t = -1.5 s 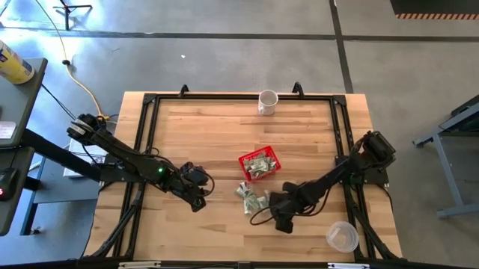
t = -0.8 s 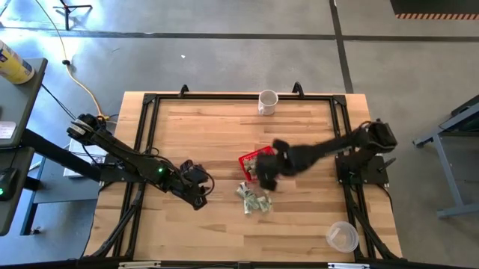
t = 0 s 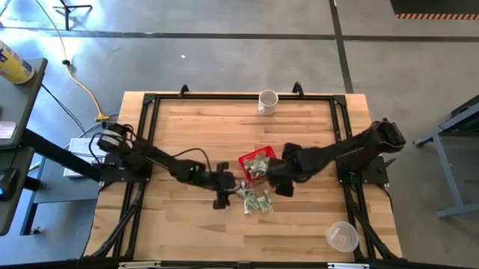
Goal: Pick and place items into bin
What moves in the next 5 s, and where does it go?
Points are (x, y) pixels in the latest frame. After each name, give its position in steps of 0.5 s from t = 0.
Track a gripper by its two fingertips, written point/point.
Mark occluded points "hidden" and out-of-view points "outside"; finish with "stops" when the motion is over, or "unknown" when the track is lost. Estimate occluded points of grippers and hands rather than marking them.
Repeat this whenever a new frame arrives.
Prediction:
pale green packet: (242, 193) hidden hidden hidden hidden (256, 164) (259, 165) hidden hidden hidden (260, 166)
robot's left gripper: (237, 186)/(236, 195) (242, 186)/(240, 194) (242, 190)/(240, 198) (230, 193)/(230, 195) (254, 163)/(254, 165) (261, 158)/(262, 165) (240, 165)/(241, 170) (263, 156)/(264, 159) (258, 161)/(259, 165) (261, 173)/(261, 174) (252, 179)/(252, 184)
robot's right gripper: (280, 175)/(282, 162) (283, 176)/(289, 163) (286, 177)/(292, 164) (288, 175)/(293, 162) (302, 179)/(308, 166) (296, 185)/(301, 172) (288, 178)/(292, 169) (303, 162)/(303, 162) stops

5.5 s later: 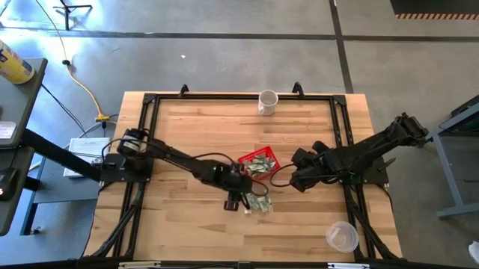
pale green packet: (267, 197) (267, 197) (267, 197) (267, 197) (267, 197) (267, 197) hidden hidden hidden (266, 162) (266, 162)
robot's left gripper: (245, 186)/(243, 197) (245, 181)/(244, 189) (238, 186)/(238, 188) (257, 158)/(258, 164) (241, 192)/(236, 205) (222, 202)/(221, 211) (213, 202)/(213, 210) (214, 200)/(214, 207) (223, 197)/(224, 204) (236, 189)/(241, 197) (240, 195)/(246, 202)
robot's right gripper: (298, 166)/(301, 161) (300, 166)/(306, 158) (302, 162)/(307, 154) (300, 172)/(304, 165) (287, 184)/(290, 175) (271, 204)/(275, 196) (266, 199)/(270, 194) (268, 182)/(268, 182) (259, 164)/(264, 158) (284, 174)/(294, 164) (282, 177)/(292, 167)

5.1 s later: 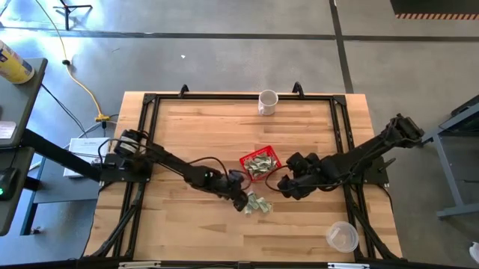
pale green packet: (253, 202) (253, 202) (251, 202) hidden hidden (239, 204) (239, 204) (239, 204) (239, 204) (239, 204) hidden
robot's left gripper: (241, 193)/(247, 200) (245, 198)/(248, 202) (249, 198)/(250, 199) (226, 198)/(230, 207) (228, 191)/(233, 201) (226, 186)/(227, 191) (233, 197)/(233, 197) (252, 161)/(252, 162) (252, 157)/(256, 165) (236, 198)/(232, 210) (239, 196)/(236, 208)

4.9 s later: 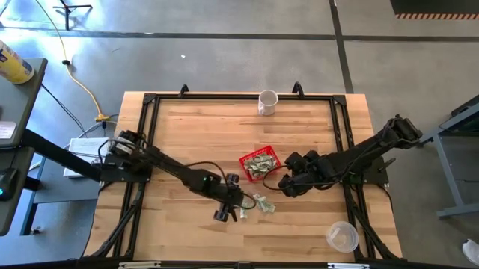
pale green packet: (263, 205) (263, 205) (263, 205) (263, 205) (263, 205) (263, 205) (263, 205) hidden hidden (262, 217) (263, 220)
robot's left gripper: (240, 197)/(236, 209) (237, 198)/(236, 202) (251, 172)/(251, 173) (253, 160)/(254, 165) (232, 177)/(231, 190) (212, 199)/(215, 210) (210, 201)/(212, 211) (211, 200)/(213, 210) (214, 197)/(216, 207) stops
robot's right gripper: (285, 175)/(294, 165) (285, 177)/(295, 166) (287, 176)/(297, 166) (292, 183)/(302, 172) (268, 213)/(270, 198) (263, 211)/(270, 199) (262, 211)/(269, 200) (268, 202)/(268, 201) (266, 201)/(266, 200) (268, 216)/(271, 207) (264, 223)/(265, 212)

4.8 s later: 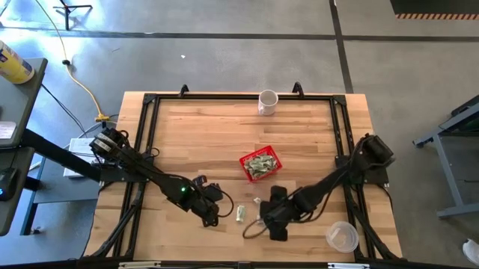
red plastic basket: (260, 163) (260, 163) (260, 163) (260, 163) (260, 163) (260, 163) (260, 163) (262, 162) (270, 161) stops
pale green packet: (261, 165) (261, 165) (261, 165) hidden hidden hidden (261, 165) (261, 165) hidden hidden (271, 163)
pale green packet: (254, 167) (254, 167) (254, 167) hidden hidden hidden (254, 167) (254, 167) hidden hidden (265, 167)
pale green packet: (266, 162) (266, 162) (266, 162) hidden hidden hidden (266, 162) (268, 161) (275, 158) stops
pale green packet: (240, 214) (240, 214) (240, 214) (240, 214) (240, 214) hidden hidden hidden hidden hidden (268, 166)
pale green packet: (260, 202) hidden hidden hidden hidden hidden (257, 161) (257, 161) hidden hidden (265, 161)
robot's left gripper: (215, 197)/(218, 206) (215, 198)/(217, 207) (213, 197)/(215, 206) (214, 196)/(217, 205) (227, 197)/(232, 204) (232, 204)/(239, 212) (236, 209)/(244, 217) (239, 193)/(240, 194) (266, 159)/(266, 160) (266, 163)/(269, 168) (238, 183)/(242, 199)
robot's right gripper: (269, 222)/(270, 209) (258, 207)/(261, 201) (257, 206)/(264, 196) (257, 191)/(257, 190) (253, 159)/(258, 153) (285, 162)/(297, 151) (291, 172)/(303, 160) (305, 182)/(314, 169) (319, 192)/(327, 178) (320, 199)/(327, 185) (285, 219)/(286, 203)

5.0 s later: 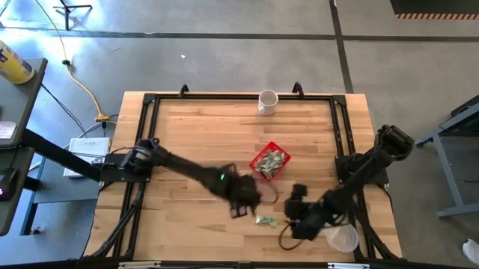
pale green packet: (263, 220) (263, 220) (263, 220) hidden hidden hidden (272, 160) stops
pale green packet: (270, 222) (270, 222) hidden hidden hidden (269, 212) (269, 212) hidden hidden hidden hidden
robot's left gripper: (238, 183)/(242, 199) (219, 218)/(222, 228) (216, 210)/(219, 219) (215, 209)/(218, 219) (215, 209)/(218, 219) (218, 211)/(221, 220) (231, 206)/(233, 216) (266, 210)/(264, 220) (274, 203)/(271, 213) (270, 204)/(267, 214) (274, 199)/(273, 202)
robot's right gripper: (285, 219)/(286, 203) (268, 224)/(266, 207) (264, 224)/(264, 208) (264, 219)/(264, 213) (266, 209)/(266, 209) (274, 163)/(274, 163) (270, 171)/(275, 161) (299, 188)/(306, 174) (305, 194)/(311, 179) stops

